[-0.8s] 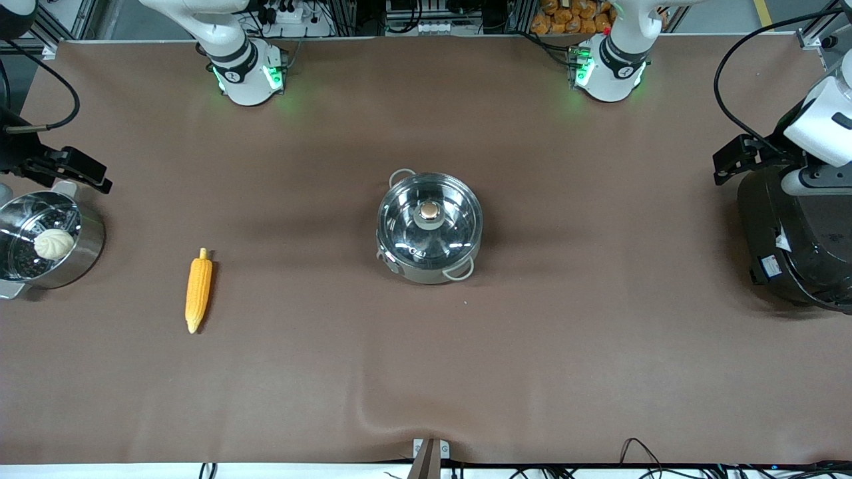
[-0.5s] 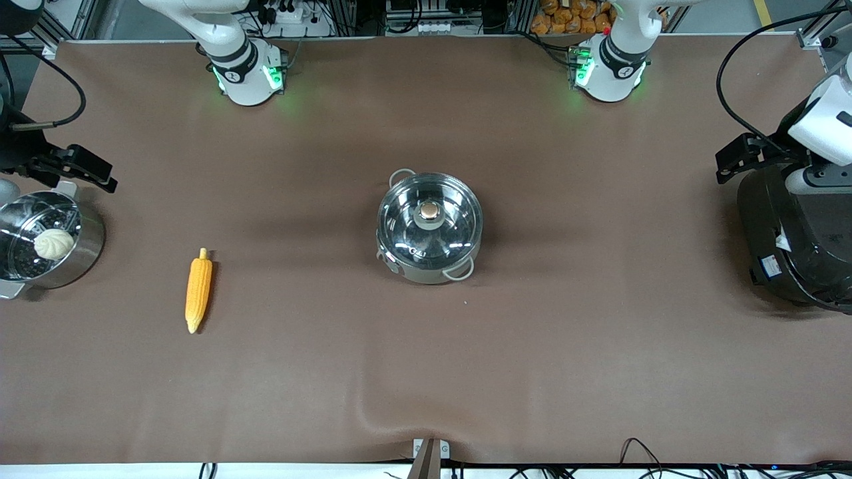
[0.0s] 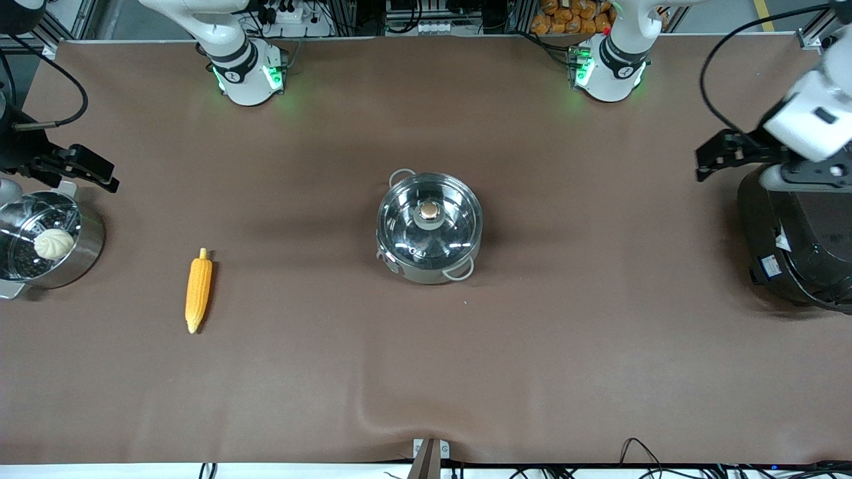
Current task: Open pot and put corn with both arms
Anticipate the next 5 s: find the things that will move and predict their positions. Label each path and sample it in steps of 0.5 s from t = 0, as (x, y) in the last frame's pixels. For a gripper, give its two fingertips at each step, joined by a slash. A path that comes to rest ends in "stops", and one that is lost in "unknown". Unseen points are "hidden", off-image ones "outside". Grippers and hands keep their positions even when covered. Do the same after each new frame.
yellow corn cob: (198, 290) (198, 290) (198, 290) (198, 290) (198, 290) (198, 290) (198, 290) (195, 292) (191, 293) (220, 271) (295, 236)
glass pot lid with knob: (429, 220) (429, 220) (429, 220) (429, 220) (429, 220) (429, 220) (429, 220) (429, 220) (433, 220) (488, 236) (568, 257)
robot's left gripper: (700, 178)/(758, 179) (610, 192)/(663, 195) (503, 216)/(549, 218) (443, 217)/(486, 212) (420, 216)/(458, 211) (416, 222)/(449, 218) (413, 218)/(444, 215) (419, 220)/(439, 217) (419, 220)/(439, 215) (472, 231)/(495, 225) (567, 264)/(590, 259)
robot's right gripper: (62, 183)/(114, 188) (65, 186)/(117, 191) (93, 225)/(140, 228) (135, 257)/(176, 259) (166, 270)/(203, 270) (174, 280)/(210, 278) (180, 283)/(215, 281) (189, 280)/(211, 279) (180, 282)/(197, 282) (217, 257)/(235, 258) (299, 216)/(317, 219)

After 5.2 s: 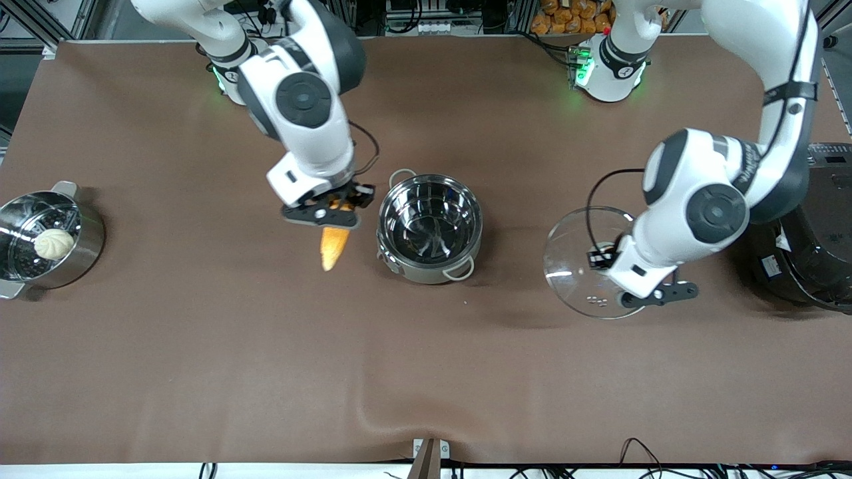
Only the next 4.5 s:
yellow corn cob: (338, 221) (383, 217) (429, 213) (430, 217) (432, 221) stops
robot's left gripper: (599, 266)/(621, 262) (600, 266)/(619, 262) (594, 257)/(612, 254) (596, 255)/(616, 251) (604, 261)/(641, 256) (667, 243)/(713, 239) (700, 208)/(755, 205) (707, 192)/(762, 189) (709, 185)/(765, 185) (712, 185)/(769, 185)
robot's right gripper: (334, 205)/(352, 208) (394, 191)/(411, 193) (421, 200)/(437, 201) (424, 205)/(442, 207) (409, 211)/(446, 217) (366, 212)/(407, 225) (226, 171)/(272, 184) (67, 173)/(121, 175) (27, 184)/(84, 184) (39, 187)/(94, 186)

